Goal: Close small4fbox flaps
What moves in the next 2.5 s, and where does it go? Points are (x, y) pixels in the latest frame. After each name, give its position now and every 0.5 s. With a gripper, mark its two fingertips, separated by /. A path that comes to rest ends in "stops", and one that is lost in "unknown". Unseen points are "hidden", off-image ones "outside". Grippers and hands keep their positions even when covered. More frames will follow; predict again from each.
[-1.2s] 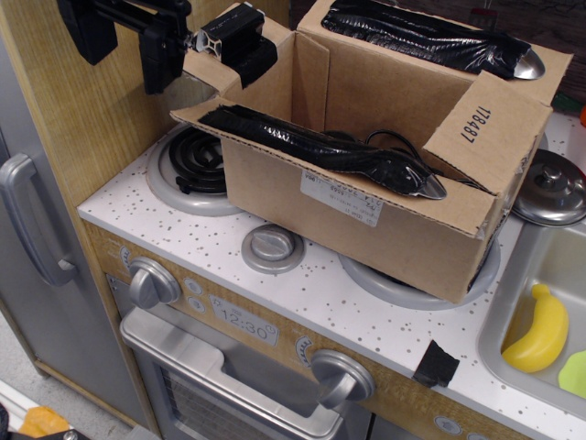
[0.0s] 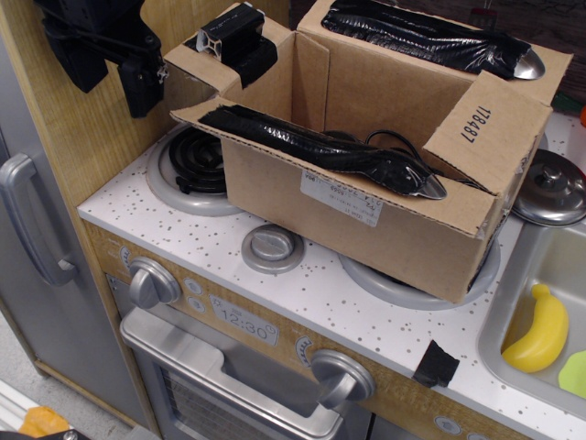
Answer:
small cardboard flap with taped metal weight: (229, 50) (237, 45) (245, 40) (258, 37) (277, 48) (285, 70)
black robot gripper: (92, 89)/(141, 115) (106, 73)/(155, 101) (120, 58)/(169, 86) (151, 34)/(203, 64) (192, 36)/(245, 65) (222, 73)/(273, 100)

